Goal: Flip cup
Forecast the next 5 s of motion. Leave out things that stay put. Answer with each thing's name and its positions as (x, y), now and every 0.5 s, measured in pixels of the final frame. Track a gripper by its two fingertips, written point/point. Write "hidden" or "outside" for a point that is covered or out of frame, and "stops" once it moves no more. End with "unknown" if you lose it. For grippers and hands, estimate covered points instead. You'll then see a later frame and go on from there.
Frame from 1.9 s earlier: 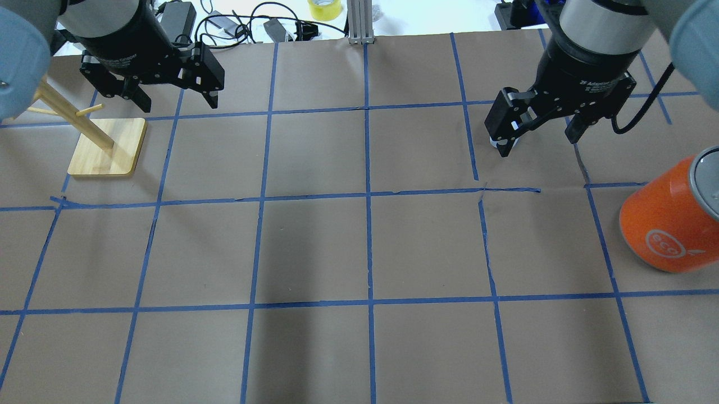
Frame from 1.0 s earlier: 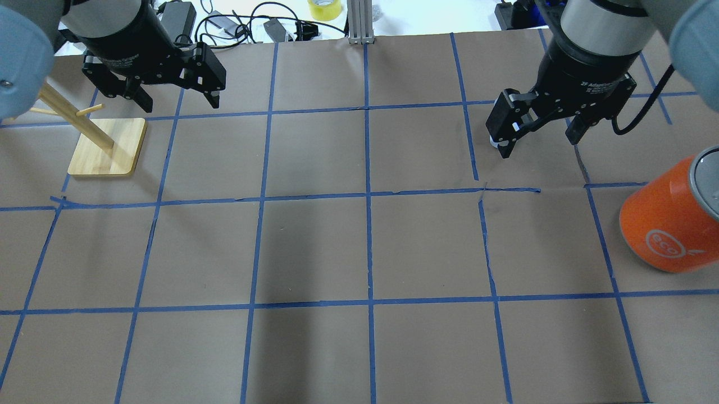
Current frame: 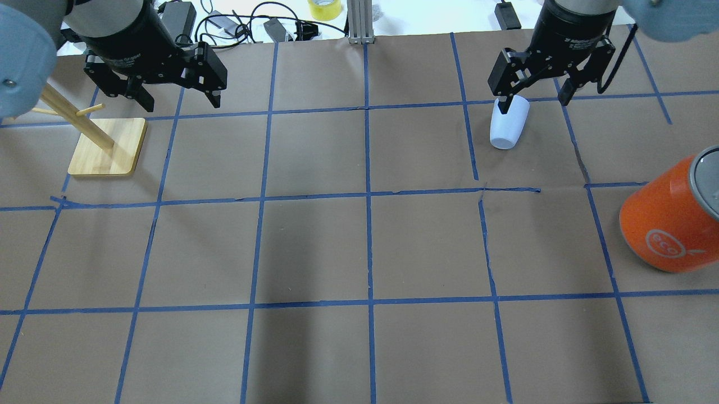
pale blue cup: (508, 121) (508, 121) (508, 121) (508, 124) (500, 118) (491, 110) (454, 113) (396, 131) (363, 152) (349, 168) (345, 179)
robot's right gripper: (504, 107)/(558, 100) (494, 93)/(538, 90) (502, 114)/(543, 117) (495, 116)/(532, 123) (492, 112)/(526, 119) (487, 105)/(519, 107) (436, 104)/(465, 95) (372, 140)/(388, 115) (352, 166)/(354, 135) (342, 182)/(338, 152) (344, 194)/(340, 164)

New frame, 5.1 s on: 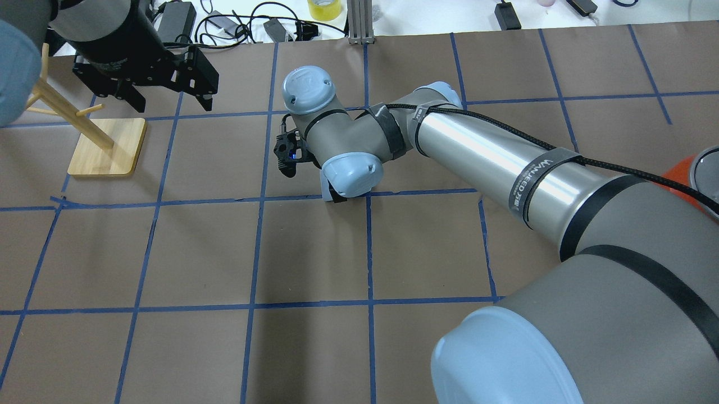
pale blue cup: (345, 181) (344, 179) (344, 178) (344, 178) (344, 178) (344, 178) (344, 178) (344, 178) (345, 178) (342, 173) (310, 156)
robot's left gripper: (147, 108)/(208, 106) (146, 108)/(207, 106) (149, 111)/(209, 108) (178, 111)/(233, 105) (211, 127)/(248, 106) (254, 144)/(279, 120) (298, 164)/(319, 137) (317, 182)/(339, 154) (328, 174)/(345, 150) (338, 160)/(340, 157) (325, 130)/(327, 128)
robot's right gripper: (344, 194)/(340, 163) (342, 184)/(338, 148) (357, 155)/(360, 111) (438, 133)/(452, 86) (485, 114)/(519, 69) (490, 107)/(541, 74) (480, 114)/(540, 97) stops

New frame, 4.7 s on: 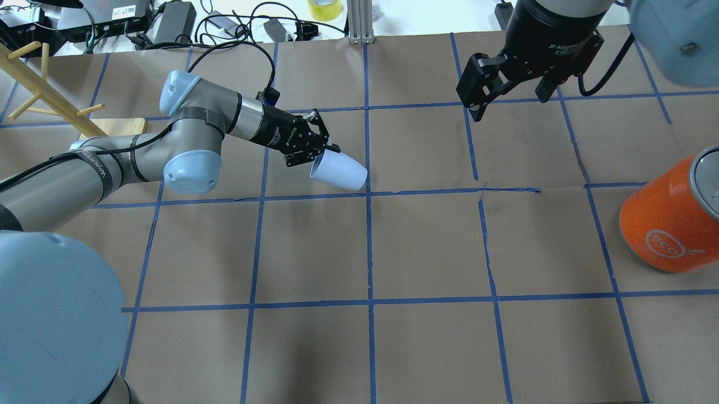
pale blue cup: (338, 169) (293, 148) (240, 128) (202, 119) (201, 118) (206, 124) stops
robot's left gripper: (337, 152)/(339, 149) (310, 119)/(311, 117) (249, 114)/(251, 113) (210, 108)/(213, 109) (215, 110)/(218, 111) (220, 116)/(223, 116) (203, 109)/(235, 114) (187, 109)/(230, 113) (183, 112)/(238, 113) (160, 106)/(220, 106) (150, 103)/(210, 102)
robot's right gripper: (477, 115)/(538, 98) (477, 113)/(537, 96) (476, 113)/(536, 96) (475, 114)/(535, 100) (474, 106)/(536, 98) (473, 105)/(536, 98) (472, 106)/(535, 98) (461, 107)/(522, 102) (471, 102)/(532, 96) (484, 97)/(548, 89) (486, 92)/(551, 81)

